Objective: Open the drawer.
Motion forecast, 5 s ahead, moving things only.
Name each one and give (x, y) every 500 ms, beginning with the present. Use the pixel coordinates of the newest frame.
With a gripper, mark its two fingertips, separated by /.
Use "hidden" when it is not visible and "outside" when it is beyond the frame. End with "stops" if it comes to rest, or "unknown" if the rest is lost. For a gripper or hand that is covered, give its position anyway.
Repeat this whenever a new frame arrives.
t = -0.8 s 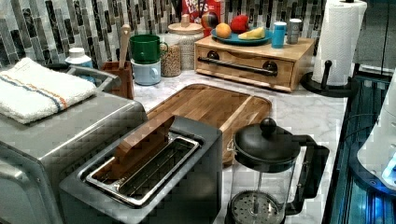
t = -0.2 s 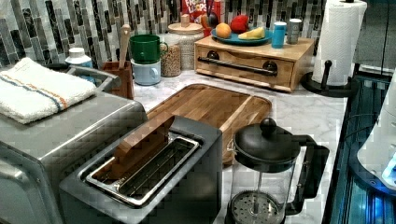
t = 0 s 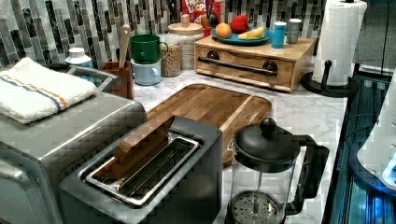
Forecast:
gripper: (174, 14)/(209, 17) (185, 26)/(212, 23) (198, 34)/(218, 27) (212, 38)/(227, 31) (216, 46)/(231, 38) (214, 53)/(229, 44) (210, 65)/(225, 56) (215, 80)/(230, 71) (217, 81)/(231, 71) (218, 81)/(231, 71) (214, 79)/(229, 71)

